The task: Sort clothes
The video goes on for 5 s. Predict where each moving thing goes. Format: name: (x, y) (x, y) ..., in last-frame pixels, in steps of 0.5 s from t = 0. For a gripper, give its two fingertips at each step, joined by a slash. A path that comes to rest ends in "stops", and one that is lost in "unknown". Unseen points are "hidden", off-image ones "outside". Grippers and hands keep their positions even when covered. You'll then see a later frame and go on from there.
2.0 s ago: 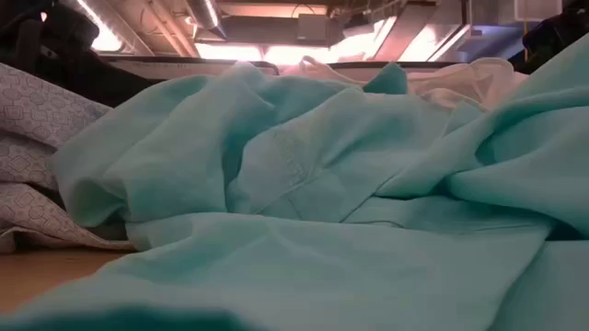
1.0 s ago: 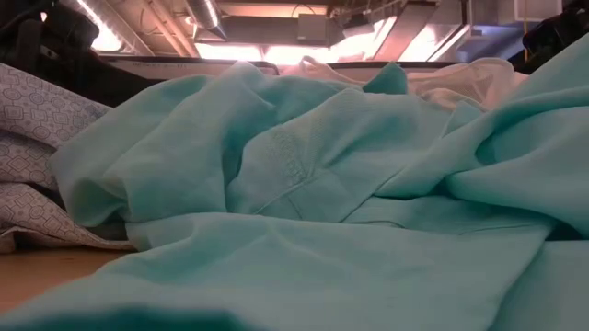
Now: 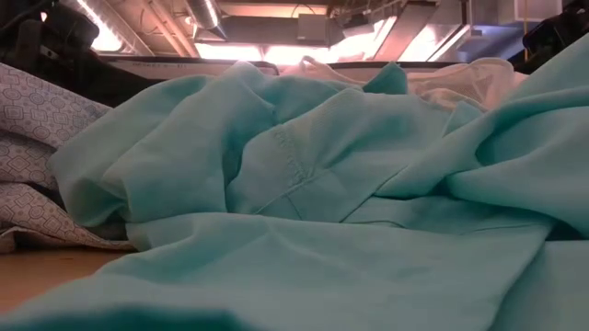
left gripper: (170, 88)/(164, 94) (171, 84)/(165, 89) (161, 69)/(157, 74) (147, 49)/(142, 55) (134, 57)/(125, 58) (196, 9)/(188, 9) (250, 6)/(244, 5) (266, 32)/(248, 34) (282, 59)/(252, 64) (275, 94)/(241, 96) (271, 129)/(240, 132)
right gripper: (479, 78)/(483, 85) (479, 78)/(483, 85) (479, 78)/(483, 85) (479, 78)/(483, 85) (479, 78)/(483, 85) (479, 78)/(483, 85) (480, 70)/(485, 76) (480, 47)/(483, 53) (480, 23)/(480, 30) (473, 27)/(472, 32) (470, 40)/(471, 45)

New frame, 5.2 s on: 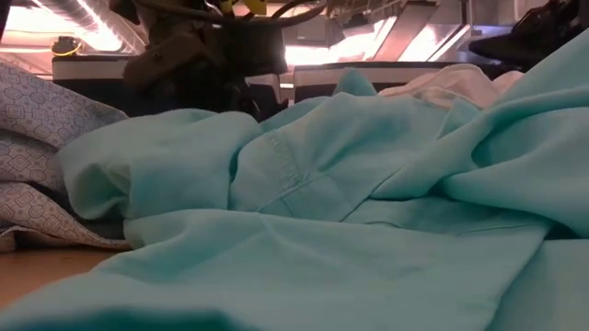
mint green shirt: (336, 209) (339, 207) (350, 179) (312, 153) (266, 106) (219, 42) (216, 43) (214, 44) hidden hidden hidden
left gripper: (269, 143)/(239, 147) (262, 118)/(250, 120) (304, 35)/(294, 39) outside outside outside outside outside outside (219, 72)/(184, 74) (221, 56)/(194, 58)
right gripper: (469, 45)/(470, 50) (458, 66)/(460, 72) (462, 70)/(464, 75) (455, 73)/(456, 78) (450, 74)/(451, 80) stops

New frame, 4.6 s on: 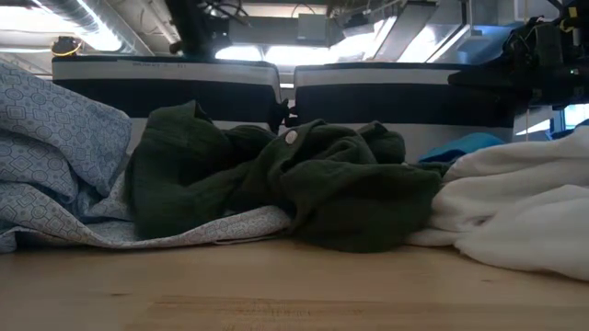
left gripper: (219, 72)/(184, 74) (222, 52)/(196, 54) (225, 32)/(208, 33) (226, 19)/(217, 20) (221, 34)/(213, 34) (216, 48)/(209, 48) (216, 62)/(209, 61) (232, 72)/(224, 74) (248, 83)/(239, 86) (237, 86)/(228, 88) (233, 88)/(225, 90)
right gripper: (448, 78)/(449, 83) (448, 78)/(449, 83) (448, 78)/(449, 83) (448, 78)/(449, 82) (450, 76)/(451, 81) (451, 75)/(452, 79) (453, 75)/(457, 80) (456, 80)/(477, 87) (460, 85)/(497, 94) (466, 140)/(492, 154) (483, 167)/(502, 171)

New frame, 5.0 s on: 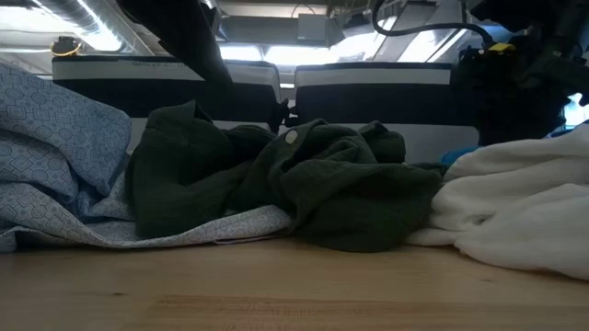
bright blue garment: (484, 168) (454, 131) (424, 93) (401, 77) (377, 73) (363, 68) (358, 63) (343, 54) (313, 40) (284, 26) hidden

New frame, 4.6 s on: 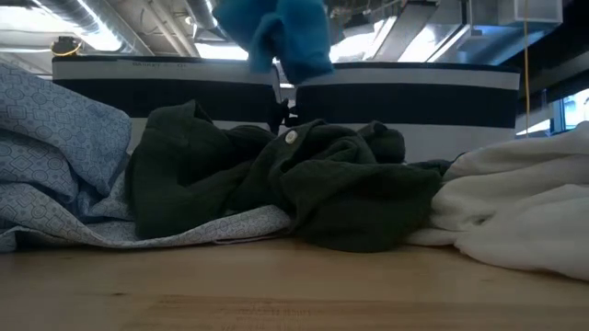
left gripper: outside outside outside (219, 81)/(175, 81) (215, 42)/(189, 42) (212, 4)/(202, 4) (238, 18)/(229, 22) (265, 32)/(255, 40) (295, 72)/(268, 80) (314, 111)/(267, 115) (311, 142)/(256, 142)
right gripper: outside outside outside (425, 34)/(429, 39) (426, 34)/(430, 38) (426, 33)/(431, 38) (418, 60)/(425, 68) (410, 87)/(420, 98) (391, 126)/(399, 133) (379, 150)/(387, 154) (379, 150)/(387, 156)

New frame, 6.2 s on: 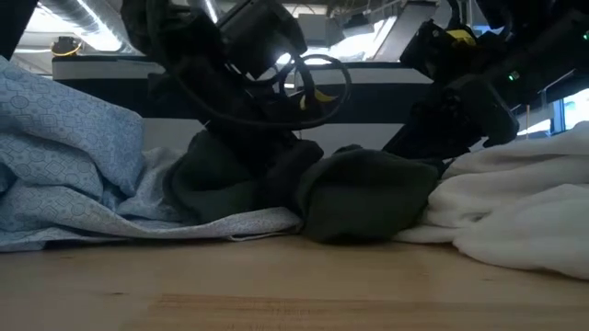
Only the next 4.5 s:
dark green buttoned shirt: (302, 188) (297, 172) (308, 128) (307, 110) (302, 101) (308, 74) (262, 51) (216, 31) (191, 28) (186, 51)
left gripper: (290, 186)/(271, 191) (292, 129)/(279, 135) (288, 57)/(276, 62) outside outside outside outside outside outside (207, 18)/(166, 11)
right gripper: (375, 158)/(391, 167) (373, 145)/(384, 154) (395, 133)/(406, 142) (407, 96)/(415, 105) (415, 52)/(420, 61) (417, 68)/(421, 76) (416, 83)/(422, 88) (407, 97)/(413, 103) stops

